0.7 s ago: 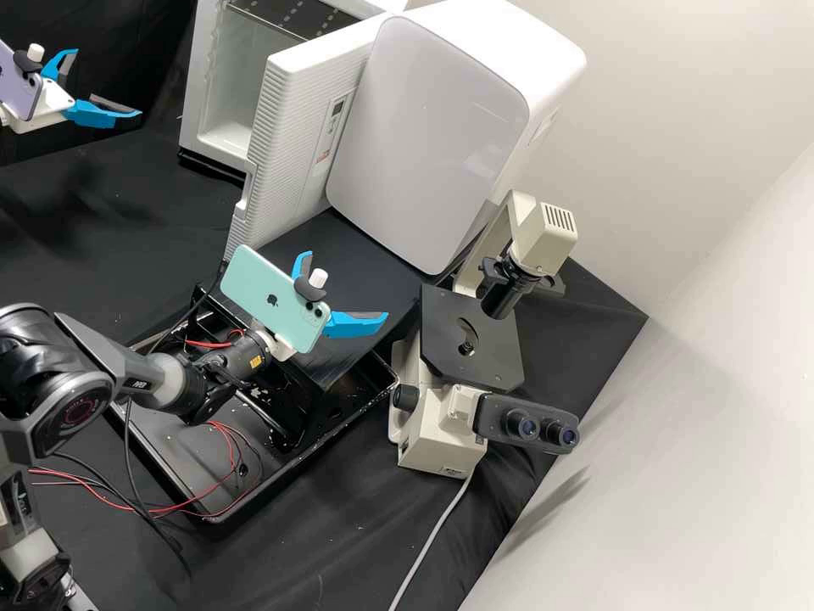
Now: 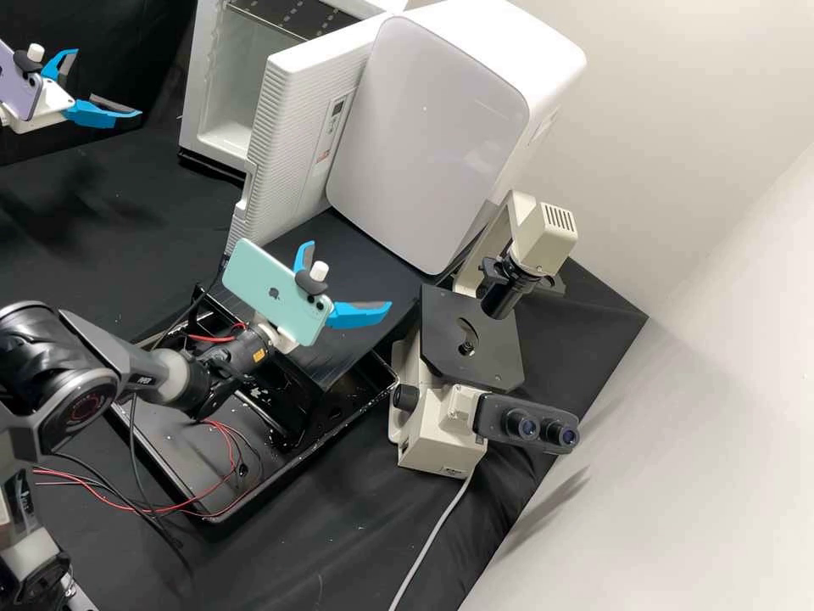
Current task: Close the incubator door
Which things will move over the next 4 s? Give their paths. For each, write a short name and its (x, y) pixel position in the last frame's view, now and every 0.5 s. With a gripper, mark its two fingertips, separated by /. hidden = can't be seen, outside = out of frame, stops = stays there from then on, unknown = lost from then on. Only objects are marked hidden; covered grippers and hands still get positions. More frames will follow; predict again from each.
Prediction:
white ribbed incubator door: (307, 132) (307, 132) (307, 132) (307, 132) (300, 131) (290, 118) (279, 99) (275, 92) (275, 92)
right gripper: (313, 242)/(392, 303) (341, 185)/(410, 227) (355, 136)/(410, 161) (357, 102)/(397, 118) (355, 84)/(381, 94) (335, 59)/(352, 65) (304, 25)/(316, 29) (290, 13)/(299, 16) (287, 49)/(295, 52)

